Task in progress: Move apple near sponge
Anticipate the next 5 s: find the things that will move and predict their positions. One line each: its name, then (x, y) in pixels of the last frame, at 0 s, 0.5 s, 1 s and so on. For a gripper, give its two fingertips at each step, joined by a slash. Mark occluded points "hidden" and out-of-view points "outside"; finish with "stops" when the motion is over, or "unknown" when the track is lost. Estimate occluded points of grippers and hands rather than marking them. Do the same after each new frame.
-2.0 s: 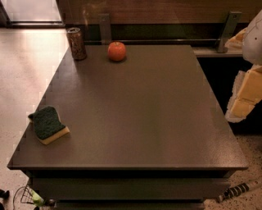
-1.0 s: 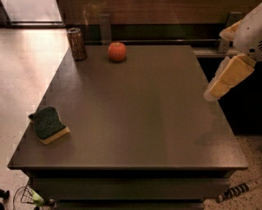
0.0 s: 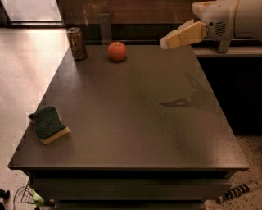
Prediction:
red apple: (117, 52) (117, 52) (117, 52) (117, 52) (117, 52) (117, 52) (117, 52) (116, 52) (112, 53) (107, 54) (106, 54)
robot gripper with yellow fingers: (163, 44)/(194, 7) (148, 35)/(180, 3) (129, 29)/(162, 0) (123, 31)/(154, 1) (115, 36)/(146, 9) (112, 41)/(142, 19) (113, 46)/(143, 26) (102, 52)/(131, 35) (98, 55)/(116, 42) (97, 55)/(105, 46) (97, 55)/(104, 46)

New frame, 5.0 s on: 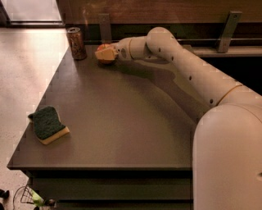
red apple: (106, 54) (105, 50) (112, 45) (122, 38) (120, 46) (112, 63) (103, 81) (94, 96) (85, 111) (82, 114) (81, 115)
robot gripper with yellow fingers: (97, 55)/(104, 46) (95, 51)/(102, 42) (102, 45)/(108, 37) (113, 39)/(119, 30) (111, 48)/(116, 37) (102, 67)/(107, 54) (93, 87)/(97, 72) (87, 103)/(90, 85) (79, 120)/(79, 100) (77, 124)/(77, 102) (75, 125)/(76, 103)

